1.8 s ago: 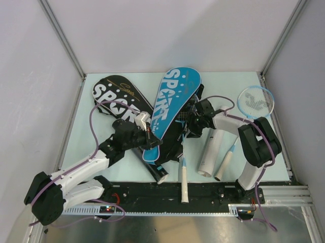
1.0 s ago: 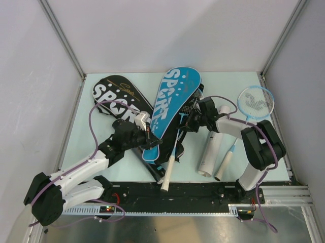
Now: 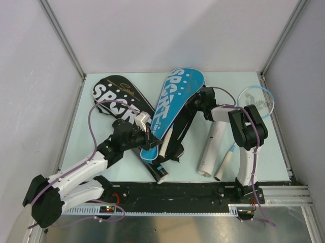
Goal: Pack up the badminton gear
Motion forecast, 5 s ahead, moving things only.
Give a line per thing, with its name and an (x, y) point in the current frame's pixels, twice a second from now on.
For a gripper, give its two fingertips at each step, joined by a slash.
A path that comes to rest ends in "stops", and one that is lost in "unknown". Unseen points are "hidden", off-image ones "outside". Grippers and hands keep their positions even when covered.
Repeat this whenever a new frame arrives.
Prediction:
blue badminton racket: (244, 127) (244, 127) (244, 127) (244, 127) (244, 127) (244, 127) (245, 127) (235, 123) (221, 123) (214, 139) (203, 136)
robot's left gripper: (162, 141)/(162, 141) (162, 140)/(162, 140) (163, 141)/(163, 141) (162, 140)/(162, 140) (161, 139)/(161, 139) (161, 138)/(161, 138) (160, 138)/(160, 138) (160, 136)/(160, 136) (161, 135)/(161, 135) stops
robot's right gripper: (178, 105)/(178, 105) (174, 103)/(174, 104) (186, 106)/(191, 111) (227, 109)/(232, 116) (245, 132)/(249, 138) (236, 136)/(240, 141) (238, 138)/(238, 138) (243, 123)/(243, 123) (218, 133)/(218, 133) (215, 149)/(215, 149) (201, 147)/(201, 147)

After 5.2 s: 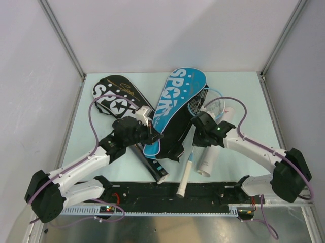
blue badminton racket: (198, 134) (180, 138) (177, 122) hidden hidden hidden hidden hidden hidden hidden hidden
white shuttlecock tube: (216, 142) (217, 143) (209, 139) (211, 140) stops
robot's left gripper: (162, 135)/(162, 135) (163, 136)/(163, 136) (164, 137)/(164, 137) (164, 138)/(164, 138) (164, 136)/(164, 136) (164, 138)/(164, 138) (157, 136)/(163, 137) (149, 132)/(156, 133) (148, 136)/(155, 137) (146, 136)/(153, 137) (140, 133)/(148, 133)
robot's right gripper: (195, 144)/(195, 144) (179, 145)/(179, 145) (175, 128)/(175, 128) (176, 114)/(176, 114) (171, 111)/(171, 111) (171, 112)/(177, 116) (181, 112)/(192, 118) (180, 119)/(189, 126) (177, 124)/(185, 131) (176, 128)/(183, 134) (180, 127)/(180, 127)

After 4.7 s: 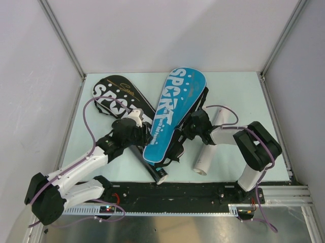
blue racket bag: (176, 111) (178, 109) (179, 106) (178, 104) (177, 102) (175, 100) (170, 99) (166, 100) (166, 101) stops
robot's left gripper: (145, 136)/(152, 137) (141, 127)/(149, 127) (147, 134)/(154, 144) (151, 145)/(157, 160) (153, 142)/(158, 153) (148, 139)/(148, 139) (137, 132)/(137, 132) (133, 136)/(133, 136) (134, 137)/(134, 137) (135, 139)/(135, 139) (135, 140)/(135, 140)
robot's right gripper: (176, 128)/(181, 133) (181, 124)/(181, 124) (182, 114)/(182, 114) (180, 110)/(180, 110) (178, 108)/(178, 108) (178, 104)/(182, 109) (207, 87)/(211, 89) (206, 90)/(209, 93) (193, 84)/(196, 86) (197, 77)/(199, 80) (196, 69)/(199, 71)

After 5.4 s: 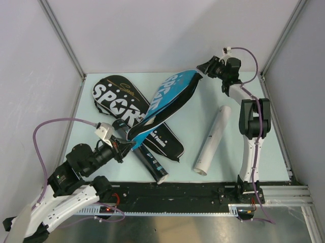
robot's left gripper: (136, 141)/(136, 141) (134, 140)/(134, 140) (130, 138)/(130, 138) (130, 138)/(130, 138) (130, 139)/(130, 139) (133, 143)/(133, 143) (133, 143)/(133, 143) (133, 142)/(133, 142) (134, 139)/(134, 139) (128, 134)/(128, 134) (132, 138)/(132, 138)
robot's right gripper: (197, 67)/(201, 69) (199, 71)/(203, 72) (210, 79)/(213, 80) (197, 85)/(200, 85) (194, 79)/(197, 78) (195, 81)/(197, 79) (195, 81)/(196, 80) (196, 83)/(196, 83) (198, 81)/(198, 81) (204, 81)/(204, 81) (202, 80)/(202, 80)

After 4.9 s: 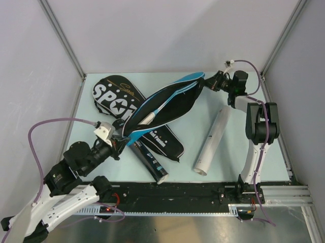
blue racket bag: (165, 106) (181, 100) (180, 102) (178, 103) (179, 103) (180, 101) (182, 100) (182, 100) (182, 100) (180, 101) (179, 101)
blue badminton racket: (171, 99) (183, 94) hidden hidden hidden hidden hidden hidden hidden hidden hidden
robot's left gripper: (130, 136)/(130, 136) (137, 133)/(144, 138) (148, 114)/(160, 126) (166, 108)/(175, 122) (177, 127)/(182, 142) (174, 122)/(180, 137) (171, 116)/(180, 129) (169, 120)/(176, 131) (170, 125)/(170, 125) (166, 122)/(166, 122) (167, 121)/(167, 121)
robot's right gripper: (200, 82)/(200, 82) (210, 76)/(210, 76) (210, 79)/(210, 79) (211, 81)/(211, 81) (212, 81)/(212, 81) (212, 81)/(212, 81) (214, 81)/(214, 81) (214, 81)/(214, 81) (212, 84)/(212, 84) (210, 90)/(210, 90) (206, 89)/(206, 89)

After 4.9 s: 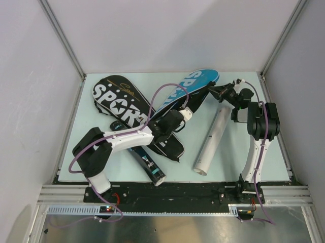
blue racket bag: (180, 101) (174, 104) (174, 109) (175, 105) (176, 107) (177, 108) (177, 108) (177, 108) (178, 106) (161, 112) (154, 120)
robot's left gripper: (167, 121)/(167, 121) (164, 119)/(164, 119) (161, 113)/(170, 121) (154, 104)/(167, 117) (150, 108)/(161, 121) (160, 113)/(168, 127) (174, 119)/(179, 135) (174, 119)/(177, 132) (174, 120)/(174, 120) (162, 103)/(162, 103) (156, 120)/(156, 120)
robot's right gripper: (207, 87)/(207, 87) (196, 96)/(196, 96) (200, 94)/(200, 94) (205, 86)/(205, 86) (208, 97)/(210, 99) (215, 100)/(218, 102) (220, 95)/(223, 98) (221, 92)/(225, 95) (223, 91)/(227, 94) (223, 90)/(226, 91) (203, 90)/(208, 88)

